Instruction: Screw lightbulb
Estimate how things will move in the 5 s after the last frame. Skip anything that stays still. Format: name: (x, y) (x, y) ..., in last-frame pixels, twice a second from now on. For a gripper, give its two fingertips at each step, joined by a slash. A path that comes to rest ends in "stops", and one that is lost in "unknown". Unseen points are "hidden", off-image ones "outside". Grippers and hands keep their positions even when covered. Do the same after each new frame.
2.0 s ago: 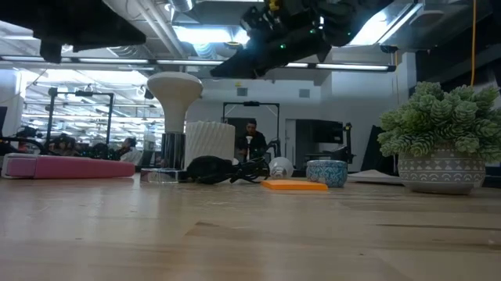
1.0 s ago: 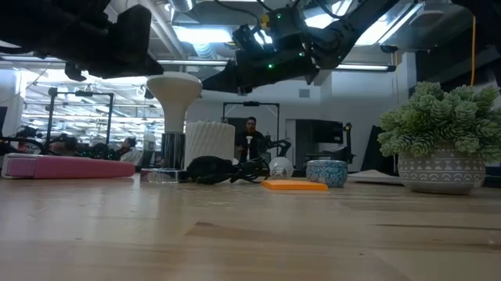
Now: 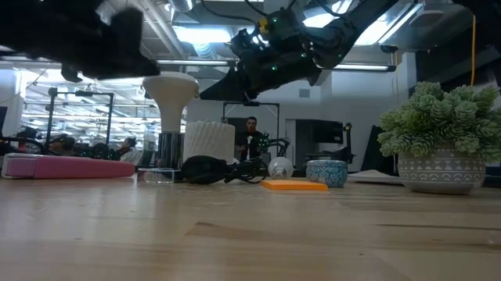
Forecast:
robot's left gripper: (157, 71)/(157, 71) outside outside (141, 59)/(141, 59) (146, 82)/(146, 82) (133, 37)/(133, 37) (160, 65)/(160, 65) (157, 77)/(157, 77) (143, 102)/(143, 102) (139, 136)/(139, 136) (151, 148)/(151, 148)
robot's right gripper: (201, 96)/(201, 96) (202, 96)/(202, 96) (197, 79)/(198, 79) (198, 77)/(198, 77) (199, 81)/(199, 82) (198, 78)/(198, 79) (198, 76)/(198, 77) (200, 80)/(200, 81) (204, 98)/(204, 98) (209, 105)/(209, 105) (211, 90)/(211, 91)

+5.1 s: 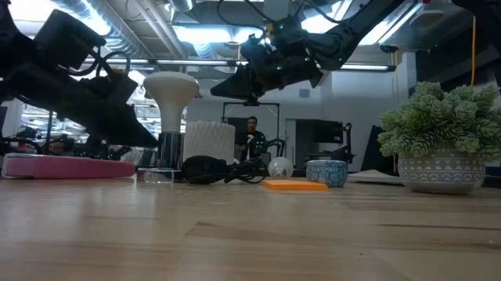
white flood lightbulb: (171, 105) (185, 104) (186, 103) (186, 103) (186, 103) (186, 103) (186, 103) (180, 101) (176, 102) stops
chrome lamp socket base: (168, 160) (182, 160) (184, 160) (184, 160) (184, 160) (184, 160) (184, 160) (172, 159) stops
bundled black power cord: (223, 169) (234, 170) (236, 170) (236, 170) (236, 170) (236, 170) (236, 170) (228, 170) stops
robot's left gripper: (156, 145)/(156, 145) (171, 151)/(171, 151) (167, 136)/(167, 136) (157, 85)/(157, 85) (161, 77)/(161, 77) (161, 78)/(161, 78) (160, 81)/(160, 81) (156, 89)/(156, 89) (155, 88)/(155, 88) (149, 60)/(149, 60) (149, 70)/(149, 70)
robot's right gripper: (211, 91)/(211, 91) (211, 91)/(211, 92) (219, 87)/(219, 87) (218, 85)/(218, 86) (211, 83)/(211, 83) (212, 86)/(212, 87) (214, 88)/(213, 88) (210, 83)/(210, 84) (205, 80)/(205, 81) (217, 68)/(217, 69) (207, 84)/(207, 85)

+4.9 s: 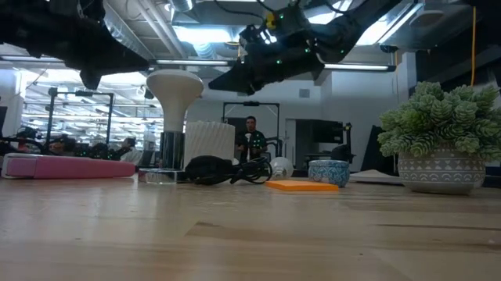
robot's left gripper: (148, 65)/(148, 65) (150, 73)/(150, 73) (147, 75)/(147, 75) (144, 67)/(144, 67) (144, 42)/(144, 42) (142, 33)/(142, 33) (144, 52)/(144, 52) (152, 68)/(152, 68) (154, 78)/(154, 78) (152, 87)/(152, 87) (150, 79)/(150, 79)
robot's right gripper: (208, 83)/(208, 84) (204, 81)/(205, 82) (195, 68)/(195, 69) (194, 47)/(194, 48) (225, 10)/(225, 11) (218, 70)/(218, 71) (210, 83)/(211, 84) (207, 86)/(207, 86) (205, 84)/(205, 85) (196, 72)/(196, 72) (199, 41)/(199, 41)

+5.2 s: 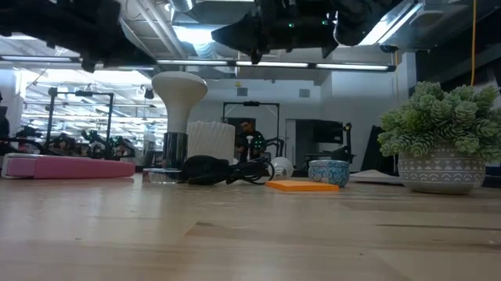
bundled black power cord: (226, 170) (226, 170) (226, 170) (226, 170) (225, 170) (225, 170) (224, 170) (219, 170) (214, 170) (208, 170) (201, 170)
robot's left gripper: (152, 61)/(152, 61) (157, 68)/(157, 68) (157, 77)/(157, 77) (154, 78)/(154, 78) (158, 65)/(158, 65) (157, 43)/(157, 43) (162, 80)/(162, 80) (161, 88)/(161, 88) (153, 100)/(153, 100) (153, 100)/(153, 100) (143, 78)/(143, 78)
robot's right gripper: (211, 35)/(211, 36) (211, 80)/(211, 80) (203, 80)/(203, 81) (190, 65)/(190, 66) (190, 40)/(190, 41) (215, 73)/(215, 74) (205, 93)/(205, 94) (201, 92)/(201, 93) (194, 86)/(194, 87) (187, 80)/(188, 81) (207, 76)/(207, 77)

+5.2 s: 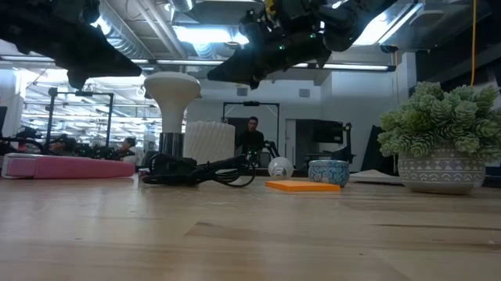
bundled black power cord: (199, 170) (199, 170) (199, 170) (197, 170) (194, 171) (193, 171) (193, 171) (191, 171) (173, 171) (156, 172) (156, 172)
robot's left gripper: (140, 71)/(140, 71) (143, 74)/(143, 74) (143, 74)/(144, 74) (146, 82)/(146, 82) (150, 83)/(150, 83) (154, 36)/(154, 36) (149, 62)/(149, 62) (148, 71)/(148, 71) (143, 77)/(143, 77) (146, 82)/(146, 82) (149, 35)/(149, 35)
robot's right gripper: (208, 76)/(208, 76) (203, 82)/(203, 83) (197, 82)/(197, 82) (191, 73)/(191, 74) (182, 45)/(182, 46) (205, 51)/(206, 52) (201, 85)/(201, 86) (195, 81)/(195, 82) (189, 74)/(189, 75) (180, 64)/(180, 65) (204, 40)/(204, 41)

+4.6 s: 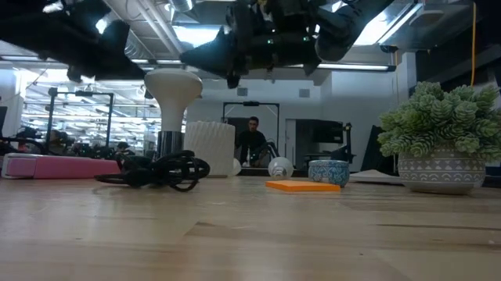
chrome lamp socket base: (169, 160) (169, 160) (169, 160) (169, 160) (168, 160) (166, 160) (163, 160) (160, 159) stops
bundled black power cord: (156, 172) (156, 172) (156, 172) (155, 172) (153, 172) (142, 171) (126, 170) (112, 169) (111, 169) (110, 169) (69, 166)
robot's left gripper: (147, 76)/(147, 76) (149, 29)/(149, 29) (147, 57)/(147, 57) (153, 74)/(153, 74) (148, 81)/(148, 81) (142, 86)/(142, 86) (142, 86)/(142, 86) (139, 66)/(139, 66) (139, 63)/(139, 63) (139, 71)/(139, 71) (138, 72)/(138, 72)
robot's right gripper: (181, 58)/(181, 59) (207, 49)/(207, 50) (200, 85)/(200, 85) (194, 82)/(195, 83) (194, 83)/(194, 84) (192, 73)/(192, 75) (188, 72)/(188, 74) (198, 56)/(198, 57) (202, 75)/(203, 76) (196, 79)/(196, 80) (190, 69)/(190, 70)

